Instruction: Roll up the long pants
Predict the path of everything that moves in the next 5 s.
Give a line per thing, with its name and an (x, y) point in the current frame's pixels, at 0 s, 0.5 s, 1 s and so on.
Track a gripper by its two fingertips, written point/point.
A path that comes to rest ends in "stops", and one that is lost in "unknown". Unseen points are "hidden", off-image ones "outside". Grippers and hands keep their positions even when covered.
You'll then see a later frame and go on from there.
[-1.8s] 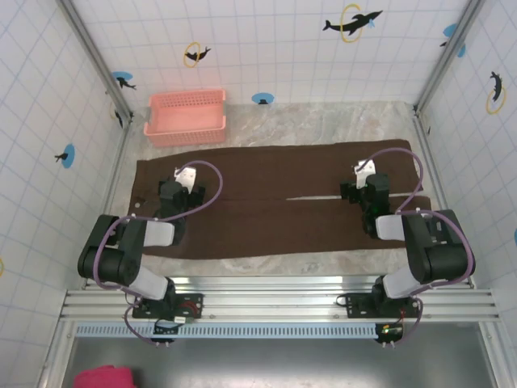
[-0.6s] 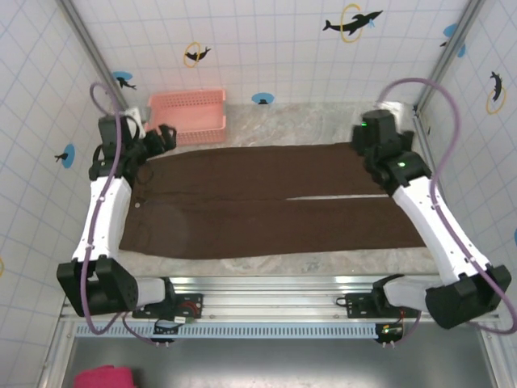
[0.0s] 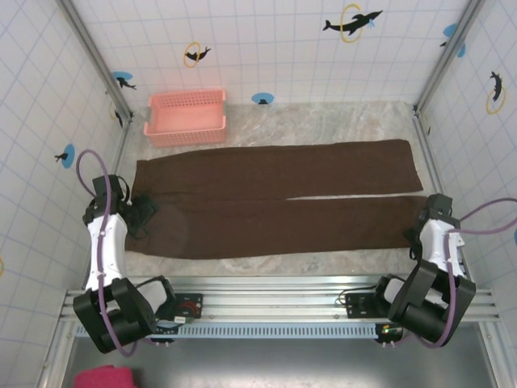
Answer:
brown long pants: (273, 200) (273, 200) (273, 200) (273, 200) (273, 200) (273, 200) (273, 200) (273, 200) (273, 199) (272, 186) (270, 176)
robot's left gripper: (138, 226)/(155, 207) (140, 242)/(153, 222) (140, 243)/(152, 224) (144, 249)/(154, 228) (139, 250)/(148, 228) (130, 250)/(141, 229) (131, 256)/(140, 238) (132, 255)/(136, 246) (132, 246)/(132, 246) (113, 200)/(113, 199) (120, 168)/(121, 168)
robot's right gripper: (415, 242)/(428, 268) (419, 239)/(428, 257) (423, 234)/(430, 247) (427, 233)/(428, 233) (427, 233)/(427, 233) (427, 233)/(428, 234) (427, 234)/(428, 234) (428, 232)/(429, 233) (428, 227)/(428, 228) (435, 172)/(435, 172) (419, 147)/(420, 147)

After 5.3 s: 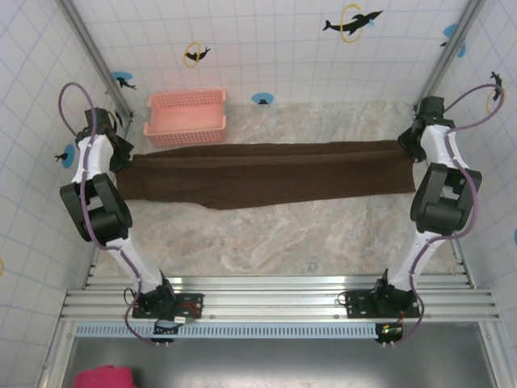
brown long pants: (267, 173) (267, 171) (267, 171) (267, 171) (267, 171) (267, 171) (269, 173) (280, 178) (312, 189) (296, 188) (277, 185)
robot's left gripper: (122, 161)/(123, 161) (119, 155)/(132, 138) (121, 155)/(137, 135) (126, 173)/(144, 154) (125, 181)/(144, 160) (127, 183)/(148, 161) (124, 190)/(147, 168) (128, 185)/(153, 166) (134, 182)/(159, 166) (138, 179)/(163, 163) (140, 170)/(165, 155)
robot's right gripper: (412, 149)/(412, 149) (402, 136)/(412, 147) (403, 119)/(415, 132) (395, 148)/(408, 161) (395, 163)/(409, 175) (398, 164)/(412, 174) (398, 166)/(399, 167) (422, 167)/(424, 168) (476, 178)/(478, 178) (373, 140)/(374, 140) (289, 121)/(290, 120)

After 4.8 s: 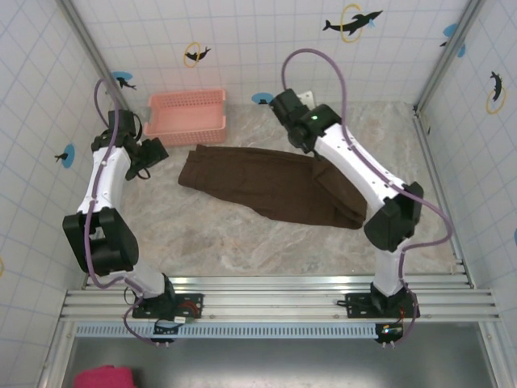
brown long pants: (279, 186) (274, 184) (269, 182) (268, 182) (266, 183) stops
robot's left gripper: (138, 170)/(163, 155) (141, 169)/(165, 155) (141, 168)/(165, 154) (142, 171)/(166, 157) (141, 171)/(166, 156) (141, 170)/(165, 156) (138, 169)/(163, 155) (139, 176)/(164, 161) (171, 174)/(195, 161) (184, 164)/(205, 153) (195, 168)/(213, 158)
robot's right gripper: (318, 127)/(320, 127) (275, 117)/(276, 117) (254, 129)/(255, 128) (248, 127)/(250, 126) (238, 127)/(240, 127) (233, 131)/(235, 130) (221, 141)/(224, 140) (192, 140)/(208, 139) (304, 142)/(323, 146) (321, 168)/(339, 173) (327, 173)/(346, 178)

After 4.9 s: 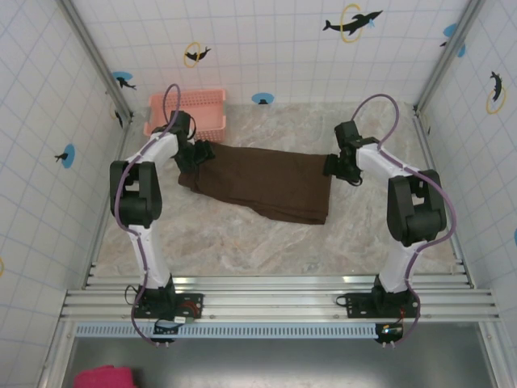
robot's left gripper: (195, 168)/(214, 157) (202, 165)/(207, 162) (204, 164)/(205, 164) (202, 159)/(202, 159) (197, 152)/(197, 152) (203, 154)/(203, 154) (207, 154)/(208, 154) (209, 158)/(209, 158) (203, 155)/(203, 155) (203, 154)/(203, 153) (185, 154)/(205, 145)
robot's right gripper: (327, 172)/(345, 177) (326, 174)/(344, 179) (322, 172)/(335, 182) (313, 176)/(324, 185) (314, 185)/(314, 186) (332, 183)/(333, 184) (337, 179)/(338, 179) (333, 184)/(338, 185) (330, 193)/(350, 198) (313, 196)/(327, 201) (305, 197)/(330, 202)

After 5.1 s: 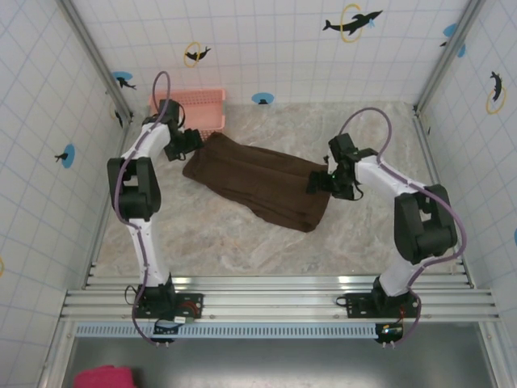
brown long pants: (261, 182) (262, 182) (263, 182) (266, 185) (282, 196) (286, 208) (282, 213) (282, 213) (282, 213) (282, 209) (283, 189)
robot's left gripper: (182, 155)/(202, 146) (203, 150)/(219, 137) (228, 153)/(243, 141) (228, 155)/(243, 143) (227, 153)/(243, 143) (225, 152)/(242, 142) (219, 146)/(238, 135) (216, 157)/(234, 146) (212, 160)/(231, 148) (212, 161)/(230, 149) (210, 165)/(229, 153)
robot's right gripper: (308, 192)/(333, 196) (321, 166)/(345, 172) (316, 157)/(336, 163) (314, 164)/(331, 168) (335, 184)/(336, 184) (339, 231)/(341, 230) (314, 177)/(337, 176) (271, 148)/(290, 148) (270, 149)/(285, 151) (270, 157)/(271, 157) (284, 139)/(285, 140)

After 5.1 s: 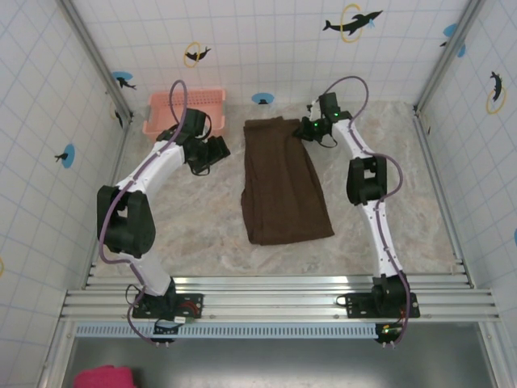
brown long pants: (284, 185) (285, 177) (285, 177) (285, 177) (285, 178) (278, 182) (270, 186) stops
robot's left gripper: (210, 164)/(229, 153) (215, 175)/(235, 163) (241, 218)/(259, 205) (244, 235)/(264, 222) (256, 230)/(271, 220) (248, 225)/(249, 224) (230, 228)/(231, 227) (234, 217)/(235, 217) (230, 213)/(231, 212) (228, 213)/(229, 212) (223, 211)/(224, 210)
robot's right gripper: (293, 134)/(294, 135) (300, 126)/(319, 135) (314, 181)/(337, 187) (314, 185)/(338, 187) (316, 189)/(340, 189) (303, 214)/(327, 203) (293, 252)/(311, 226) (275, 261)/(291, 236) (271, 258)/(286, 237) (265, 246)/(279, 228) (280, 243)/(289, 229)

